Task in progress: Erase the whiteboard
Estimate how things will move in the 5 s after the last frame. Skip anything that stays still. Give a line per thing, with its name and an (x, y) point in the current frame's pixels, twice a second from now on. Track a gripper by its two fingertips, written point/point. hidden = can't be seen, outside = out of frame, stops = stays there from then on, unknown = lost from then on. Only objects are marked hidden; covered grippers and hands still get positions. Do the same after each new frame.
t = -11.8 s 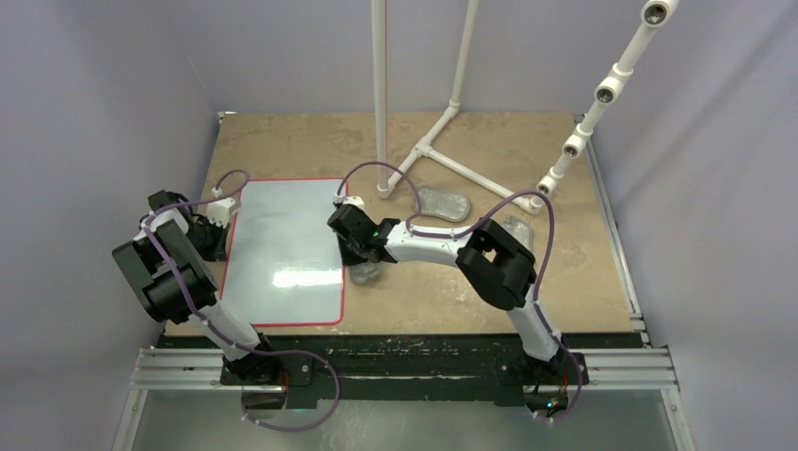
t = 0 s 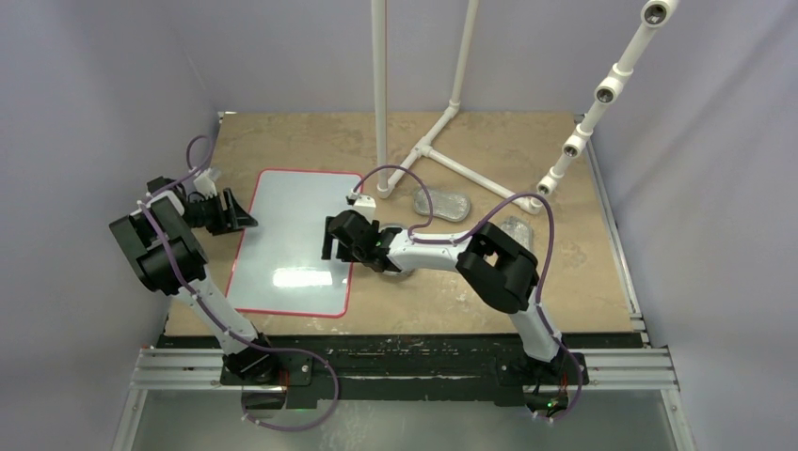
red-framed whiteboard: (298, 242) (297, 240) (297, 239) (297, 239) (297, 239) (302, 236) (304, 232) (307, 226) (309, 221) (308, 214) (299, 207)
robot's left gripper: (248, 226)/(259, 222) (278, 231)/(283, 228) (252, 215)/(264, 215) (242, 219)/(260, 215) (249, 217)/(262, 213) (255, 217)/(265, 216) (258, 216)/(265, 219) (258, 208)/(264, 211) (265, 188)/(270, 192) (267, 183)/(272, 188) (294, 174)/(297, 179)
robot's right gripper: (324, 253)/(354, 253) (322, 255)/(351, 256) (321, 255)/(350, 256) (321, 255)/(350, 256) (320, 255)/(349, 256) (322, 256)/(351, 257) (329, 258)/(358, 259) (332, 259)/(361, 259) (333, 258)/(362, 259) (332, 257)/(361, 259) (297, 255)/(322, 258)

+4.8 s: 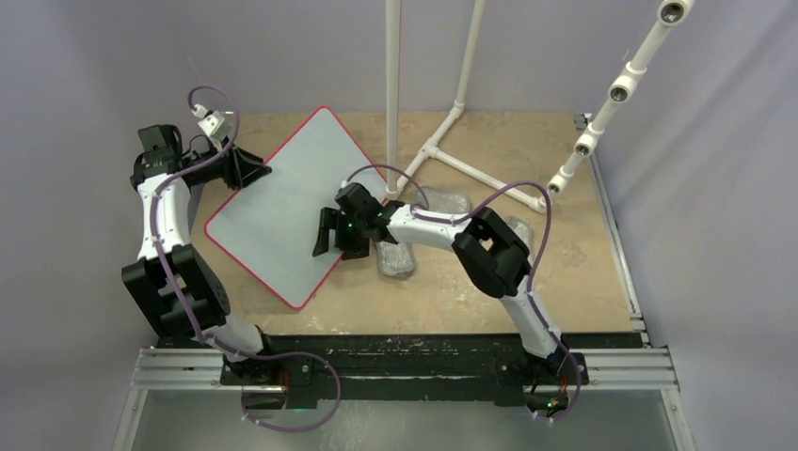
red-framed whiteboard: (303, 208) (291, 205) (284, 203) (283, 203) (282, 203) (282, 203) (282, 203) (280, 208) (277, 214) (280, 223) (285, 232)
robot's left gripper: (271, 166)/(276, 173) (322, 218)/(322, 218) (276, 189)/(285, 191) (250, 208)/(261, 209) (226, 229)/(238, 229) (220, 238)/(233, 239) (216, 241)/(228, 241) (214, 244)/(226, 244) (207, 244)/(220, 244) (198, 239)/(209, 240) (208, 243)/(217, 244)
robot's right gripper: (316, 258)/(343, 261) (282, 247)/(305, 250) (315, 245)/(344, 244) (332, 211)/(363, 203) (331, 193)/(360, 183) (328, 215)/(357, 206) (339, 183)/(370, 177) (336, 190)/(366, 184) (332, 217)/(362, 210) (322, 283)/(352, 270) (350, 253)/(382, 247)

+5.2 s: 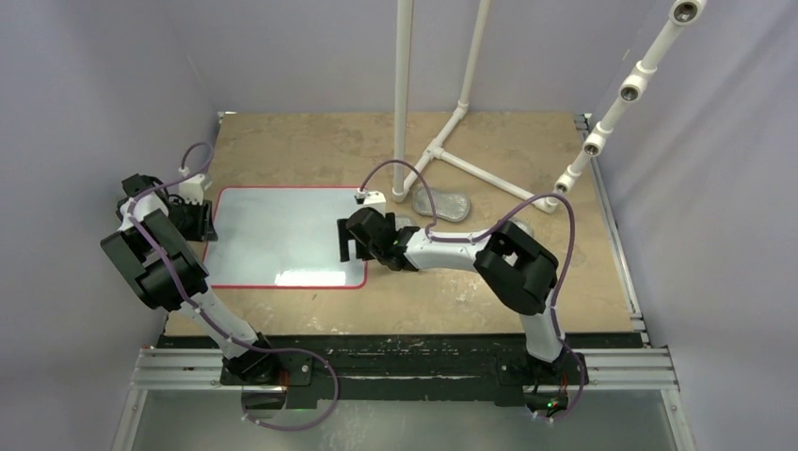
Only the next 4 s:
robot's right gripper: (343, 249)/(375, 244) (372, 233)/(404, 230) (355, 251)/(385, 244) (333, 237)/(366, 230) (330, 272)/(362, 264) (338, 272)/(371, 264) (330, 271)/(362, 263) (319, 266)/(352, 258) (286, 245)/(319, 240)

